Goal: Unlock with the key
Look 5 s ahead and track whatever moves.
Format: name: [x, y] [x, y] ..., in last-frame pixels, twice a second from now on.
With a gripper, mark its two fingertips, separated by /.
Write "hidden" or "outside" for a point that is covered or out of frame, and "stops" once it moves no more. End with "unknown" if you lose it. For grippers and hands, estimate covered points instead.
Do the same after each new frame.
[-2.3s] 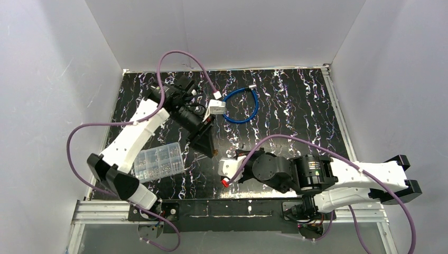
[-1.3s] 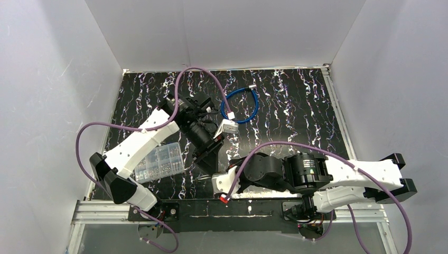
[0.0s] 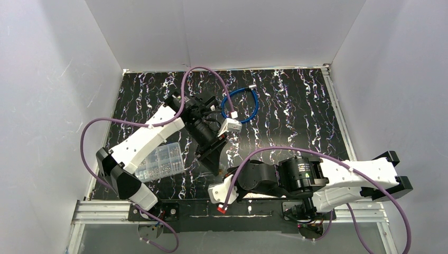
small brass padlock: [221, 172] [221, 171] [221, 171] [220, 167] [218, 160] [218, 153] [217, 145] [217, 137] [217, 130] [216, 135] [217, 135]
left gripper: [216, 175]/[221, 170] [216, 174]/[220, 169] [216, 173]/[220, 169] [215, 170]/[218, 165] [214, 163]/[218, 159] [214, 156]/[217, 152] [214, 147]/[216, 143] [214, 138]/[216, 135] [214, 131]/[216, 128] [214, 135]/[216, 133] [215, 135]/[217, 133]
right gripper: [224, 176]/[227, 172] [224, 176]/[226, 171] [223, 175]/[226, 171] [222, 172]/[225, 168] [221, 166]/[224, 162] [221, 160]/[224, 156] [220, 156]/[222, 152] [218, 152]/[221, 149] [218, 148]/[220, 145] [232, 144]/[234, 141] [223, 144]/[225, 141]

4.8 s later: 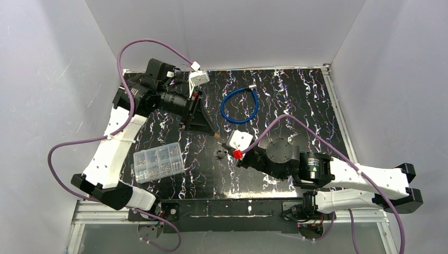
black-headed keys on a ring: [221, 150] [226, 143] [226, 141] [225, 143] [225, 142] [225, 142] [225, 144] stops
right gripper: [222, 146]/[224, 143] [224, 142]/[226, 139] [225, 139]/[227, 136] [225, 137]/[227, 135] [224, 137]/[226, 134] [223, 137]/[225, 134] [222, 138]/[224, 135] stops

